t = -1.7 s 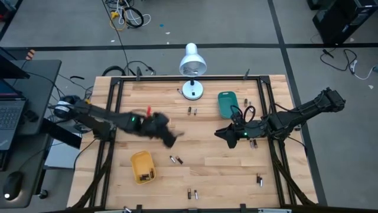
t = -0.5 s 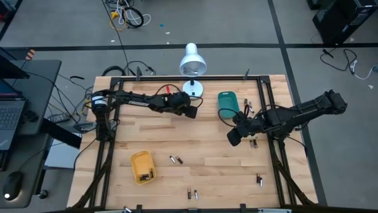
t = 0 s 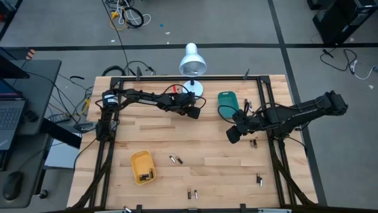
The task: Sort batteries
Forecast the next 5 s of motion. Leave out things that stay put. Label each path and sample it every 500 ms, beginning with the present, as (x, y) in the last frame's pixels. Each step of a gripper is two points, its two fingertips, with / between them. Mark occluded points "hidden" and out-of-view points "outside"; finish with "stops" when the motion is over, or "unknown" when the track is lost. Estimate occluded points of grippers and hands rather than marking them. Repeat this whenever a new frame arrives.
robot's left gripper: (188, 111)/(193, 113) (183, 109)/(184, 110) (171, 107)/(173, 108) (156, 117)/(158, 120) (146, 139)/(146, 142) (140, 155)/(141, 158) (140, 161)/(141, 165) (154, 156)/(157, 161) (179, 146)/(178, 152) (182, 157)/(179, 161) (184, 159)/(180, 164)
robot's right gripper: (228, 133)/(231, 131) (228, 134)/(231, 132) (228, 134)/(231, 132) (227, 130)/(230, 128) (214, 124)/(215, 122) (213, 121)/(214, 119) (214, 122)/(216, 120) (214, 123)/(216, 121) (214, 126)/(216, 124) (215, 132)/(217, 130) (215, 133)/(217, 131)

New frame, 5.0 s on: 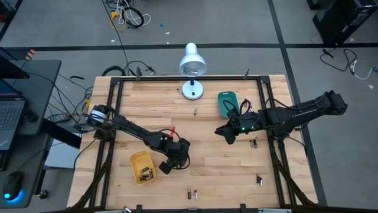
robot's left gripper: (184, 159)/(180, 164) (182, 158)/(181, 160) (176, 146)/(176, 148) (157, 153)/(157, 156) (142, 162)/(143, 164) (143, 160)/(145, 164) (152, 150)/(155, 154) (155, 123)/(158, 127) (163, 120)/(165, 124) (166, 113)/(168, 118) (166, 108)/(168, 113)
robot's right gripper: (215, 133)/(217, 131) (216, 133)/(217, 131) (216, 132)/(218, 130) (216, 127)/(218, 125) (218, 125)/(220, 123) (218, 115)/(221, 114) (222, 106)/(226, 105) (245, 98)/(249, 99) (244, 105)/(247, 106) stops

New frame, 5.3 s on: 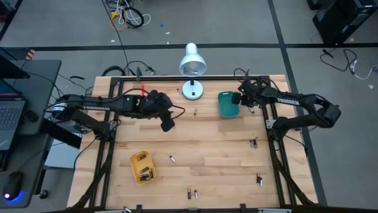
black and copper battery: hidden hidden (222, 105) (220, 108) (213, 109) (210, 109) (211, 106) (213, 102) (213, 96) (201, 95) (196, 90)
robot's left gripper: (171, 108)/(174, 112) (187, 107)/(189, 112) (212, 114)/(213, 117) (212, 112)/(214, 115) (213, 108)/(215, 113) (215, 108)/(215, 110) (216, 105)/(216, 107) (216, 100)/(216, 103) (214, 95)/(215, 98) (202, 93)/(203, 96) (198, 87)/(198, 91)
robot's right gripper: (242, 102)/(243, 103) (236, 98)/(237, 98) (222, 110)/(222, 109) (219, 112)/(219, 111) (212, 114)/(212, 113) (211, 112)/(211, 111) (211, 111)/(211, 109) (210, 116)/(211, 113) (212, 121)/(215, 117) stops

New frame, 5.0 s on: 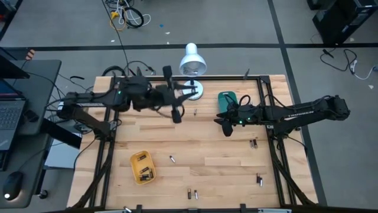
black and copper battery: (196, 90) (191, 99) (187, 106) (184, 107) hidden hidden hidden hidden hidden hidden hidden
robot's left gripper: (198, 87)/(198, 91) (191, 98)/(192, 101) (189, 104)/(190, 107) (188, 100)/(189, 103) (175, 127)/(176, 129) (158, 151)/(159, 153) (146, 162)/(148, 164) (141, 161)/(143, 166) (147, 164)/(149, 172) (164, 165)/(164, 174) (172, 148)/(174, 156)
robot's right gripper: (214, 120)/(217, 116) (214, 121)/(217, 117) (214, 121)/(217, 117) (214, 121)/(216, 118) (206, 132)/(208, 128) (197, 148)/(197, 143) (197, 145)/(197, 142) (186, 150)/(187, 145) (191, 170)/(193, 165) (192, 178)/(195, 173) (192, 194)/(196, 191)

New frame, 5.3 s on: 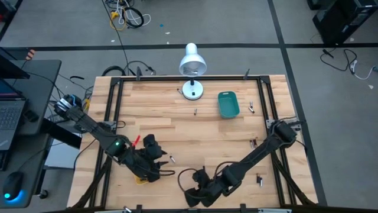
black and copper battery: hidden hidden hidden (189, 195) (188, 190) (188, 186) (187, 183) hidden hidden hidden (200, 175)
robot's left gripper: (167, 153)/(169, 162) (157, 157)/(159, 165) (156, 158)/(158, 166) (154, 156)/(156, 165) (153, 155)/(154, 163) (150, 158)/(152, 167) (149, 160)/(151, 168) (149, 160)/(151, 168) (149, 160)/(151, 167) (146, 157)/(148, 164) (153, 147)/(156, 154)
robot's right gripper: (189, 199)/(194, 197) (187, 195)/(192, 193) (187, 193)/(193, 191) (188, 191)/(193, 189) (188, 181)/(190, 181) (186, 176)/(188, 175) (186, 171)/(187, 171) (184, 167)/(187, 166) (186, 168)/(191, 162) (198, 156)/(198, 155) (198, 139)/(198, 139)

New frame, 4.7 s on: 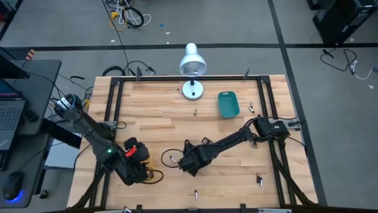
black and copper battery: hidden (200, 175) (204, 177) (206, 179) hidden hidden hidden (165, 140) stops
robot's left gripper: (147, 156)/(149, 163) (156, 141)/(159, 148) (160, 137)/(163, 145) (164, 130)/(167, 138) (169, 122)/(173, 130) (172, 127)/(175, 135) (169, 132)/(172, 139) (153, 120)/(157, 128) (154, 135)/(157, 141) (162, 137)/(165, 144) (169, 135)/(173, 143)
robot's right gripper: (197, 152)/(197, 152) (190, 134)/(190, 134) (191, 150)/(191, 149) (210, 177)/(208, 173) (214, 185)/(211, 181) (218, 185)/(216, 181) (204, 175)/(204, 174) (169, 148)/(169, 147) (165, 142)/(165, 141) (166, 139)/(166, 137) (168, 141)/(167, 140)

